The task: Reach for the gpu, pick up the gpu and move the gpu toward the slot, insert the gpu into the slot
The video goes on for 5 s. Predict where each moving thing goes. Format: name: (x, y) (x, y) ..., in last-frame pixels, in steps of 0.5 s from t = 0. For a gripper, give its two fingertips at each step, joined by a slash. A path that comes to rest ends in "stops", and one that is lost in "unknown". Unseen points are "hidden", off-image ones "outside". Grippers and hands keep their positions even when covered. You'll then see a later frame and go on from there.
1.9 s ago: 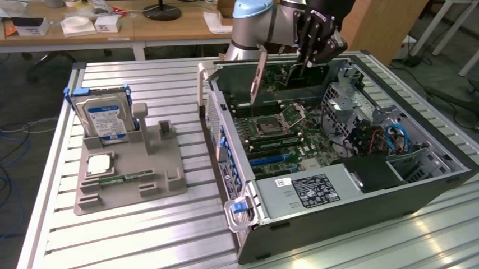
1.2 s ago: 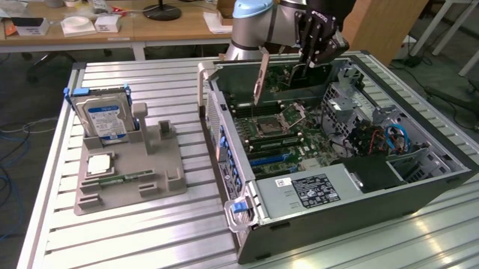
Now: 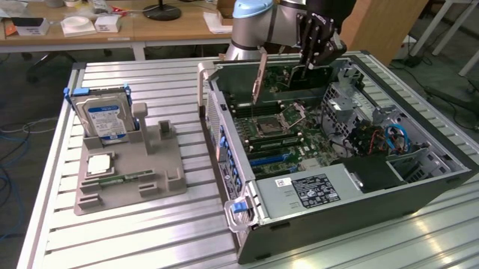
graphics card: (294, 78) (294, 81) (293, 84) (292, 87) (291, 91) (290, 94) (289, 97) (289, 99) (289, 101) stops
gripper: (302, 73)/(305, 78) (302, 74)/(305, 79) (300, 78)/(304, 83) (299, 82)/(303, 87) (298, 84)/(302, 89) (297, 88)/(300, 93) (295, 91)/(299, 96) (294, 94)/(297, 99) (294, 94)/(297, 99) (294, 95)/(298, 100) (296, 98)/(299, 103)

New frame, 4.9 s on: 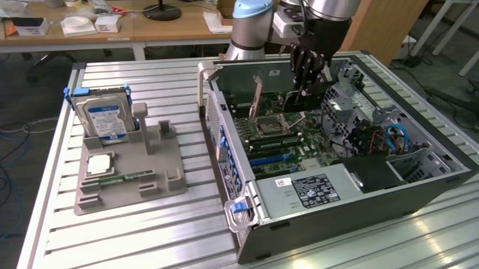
graphics card: (290, 103) (290, 105) (291, 107) (292, 111) (294, 114) (292, 117) (289, 119) (287, 122) (285, 125) (284, 129) (283, 132)
gripper: (296, 97)/(299, 103) (297, 100)/(300, 105) (299, 102)/(302, 107) (301, 105)/(304, 110) (303, 109)/(307, 114) (301, 111)/(305, 117) (296, 114)/(300, 119) (293, 117)/(297, 122) (292, 120)/(295, 126) (291, 123)/(294, 129) (290, 127)/(293, 132)

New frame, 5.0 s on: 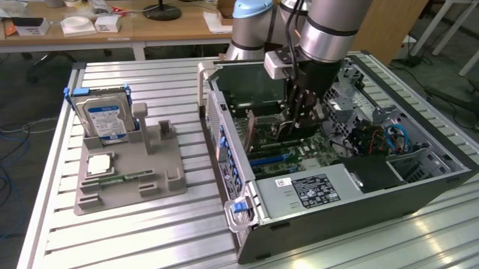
graphics card: (283, 132) (281, 134) (279, 137) (276, 139) (275, 141) (274, 144) (272, 146) (271, 148) stops
gripper: (290, 127)/(293, 132) (288, 130)/(291, 136) (287, 132)/(289, 137) (283, 133)/(286, 139) (281, 136)/(284, 141) (281, 139)/(283, 145) (279, 141)/(281, 147) (276, 143)/(279, 149) stops

